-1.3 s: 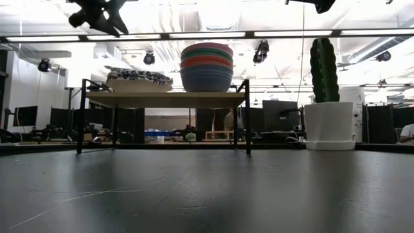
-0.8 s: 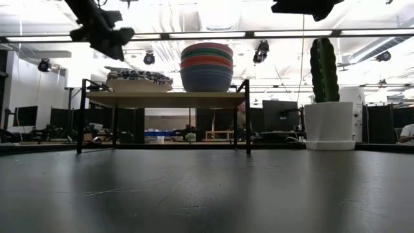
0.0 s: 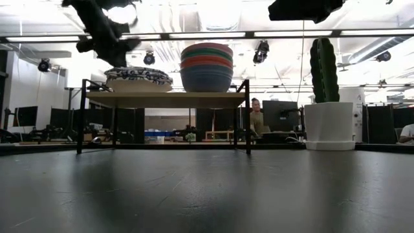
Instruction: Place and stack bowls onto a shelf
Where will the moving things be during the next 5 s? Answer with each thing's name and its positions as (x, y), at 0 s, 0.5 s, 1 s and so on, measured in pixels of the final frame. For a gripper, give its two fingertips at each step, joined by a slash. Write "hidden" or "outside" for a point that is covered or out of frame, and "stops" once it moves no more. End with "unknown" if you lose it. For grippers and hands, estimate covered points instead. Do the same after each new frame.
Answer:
left gripper: (123, 69)/(126, 67) (117, 27)/(118, 24) (105, 32)/(105, 28) (105, 41)/(105, 38) (92, 35)/(92, 32) (94, 56)/(94, 53) (95, 63)/(95, 60) stops
right gripper: (270, 17)/(268, 8) (270, 32)/(277, 22) (286, 38)/(294, 27) (299, 45)/(309, 34) (318, 31)/(329, 19) (321, 43)/(329, 34) (319, 58)/(323, 53) (317, 63)/(321, 58) stops

